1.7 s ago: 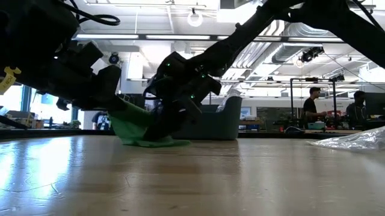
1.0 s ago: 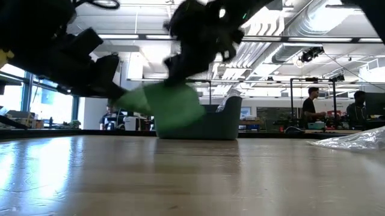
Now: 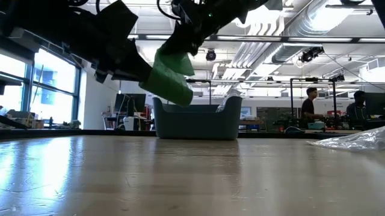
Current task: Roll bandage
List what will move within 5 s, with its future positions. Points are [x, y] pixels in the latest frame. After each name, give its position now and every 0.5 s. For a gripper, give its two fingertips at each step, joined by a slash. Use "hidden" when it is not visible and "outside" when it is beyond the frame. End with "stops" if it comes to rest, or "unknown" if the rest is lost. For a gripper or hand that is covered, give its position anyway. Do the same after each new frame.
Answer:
green bandage: [168, 80] [168, 93] [171, 96] [174, 92] [178, 88] [185, 77] [195, 59] [196, 57] [197, 55] [195, 44] [206, 47]
robot's left gripper: [157, 79]/[157, 79] [158, 80]/[158, 80] [156, 90]/[156, 89] [157, 88]/[157, 88] [161, 79]/[161, 78] [169, 70]/[169, 69] [182, 51]/[182, 50] [186, 49]/[187, 48] [186, 49]/[187, 49] [187, 47]/[187, 46] [189, 46]/[189, 45]
robot's right gripper: [161, 53]/[161, 53] [155, 88]/[155, 88] [154, 109]/[155, 111] [169, 85]/[165, 94] [175, 92]/[176, 96] [264, 74]/[250, 78] [246, 51]/[235, 48] [232, 44]/[222, 31] [209, 65]/[204, 48] [205, 40]/[205, 40] [198, 35]/[198, 35]

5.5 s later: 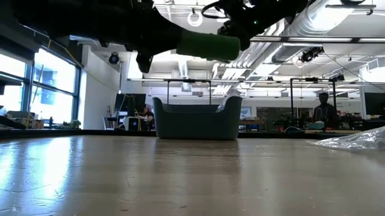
green bandage: [208, 47] [209, 42] [211, 37] [212, 34] [212, 34] [211, 46] [207, 23] [201, 4] [187, 1] stops
robot's left gripper: [191, 37]/[191, 36] [192, 42]/[192, 41] [193, 35]/[193, 34] [193, 24]/[193, 23] [194, 26]/[194, 25] [194, 28]/[194, 27] [193, 17]/[193, 16] outside outside outside outside
robot's right gripper: [202, 56]/[202, 56] [202, 48]/[202, 48] [197, 30]/[198, 31] [195, 47]/[195, 49] [196, 46]/[193, 49] [203, 43]/[202, 48] [238, 38]/[235, 44] [236, 10]/[228, 17] outside/[219, 4] outside outside

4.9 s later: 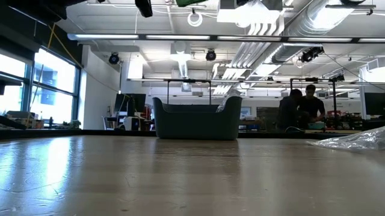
robot's right gripper: outside outside outside outside [225, 7]/[222, 10] outside outside outside outside outside outside

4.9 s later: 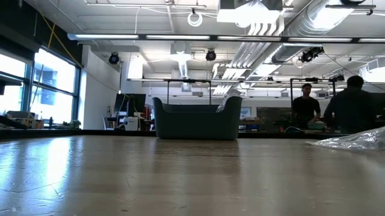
robot's right gripper: outside outside outside outside outside outside [238, 5]/[234, 11] outside/[206, 5] outside outside outside

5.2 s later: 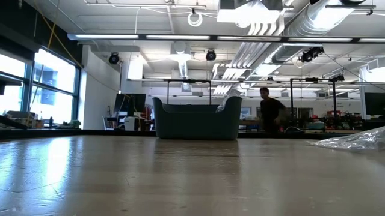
green bandage: hidden [213, 2] [219, 32] [220, 54] [220, 52] [226, 34] [228, 30] [226, 40] [227, 44] [231, 42] [231, 46]
robot's left gripper: outside outside [214, 22]/[215, 22] [210, 48]/[210, 47] [208, 53]/[208, 52] [215, 19]/[215, 18] [216, 21]/[216, 19] [214, 26]/[215, 25] [213, 38]/[213, 37] [214, 37]/[214, 36] [215, 41]/[216, 40]
robot's right gripper: outside outside [210, 13]/[210, 13] [212, 30]/[213, 36] [196, 37]/[201, 49] [208, 17]/[211, 30] [201, 7]/[201, 22] [201, 16]/[200, 32] [223, 29]/[220, 39] [222, 39]/[222, 40] [245, 1]/[244, 3]

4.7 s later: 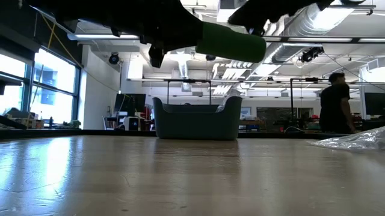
green bandage: [231, 43] [232, 49] [232, 54] [232, 55] [243, 68] [183, 121] [182, 127] [180, 133] stops
clear plastic bag: [356, 140] [356, 140] [356, 140] [356, 140] [356, 140] [356, 140] [356, 140] [356, 140] [353, 140] [349, 139] [351, 134]
robot's left gripper: [213, 38]/[214, 37] [216, 44]/[216, 43] [216, 49]/[217, 47] [216, 50]/[216, 49] [184, 70]/[186, 66] [148, 60]/[151, 59] [146, 64]/[148, 62] [144, 59]/[146, 57] [146, 60]/[149, 59] [150, 60]/[153, 59] [175, 51]/[178, 48]
robot's right gripper: [228, 23]/[228, 24] [249, 13]/[247, 15] [233, 42]/[221, 55] [226, 59]/[218, 65] [238, 75]/[233, 79] [178, 125]/[176, 126] [182, 109]/[180, 113] [278, 95]/[267, 103] [356, 136]/[336, 135] [358, 159]/[339, 154] [310, 135]/[309, 135]

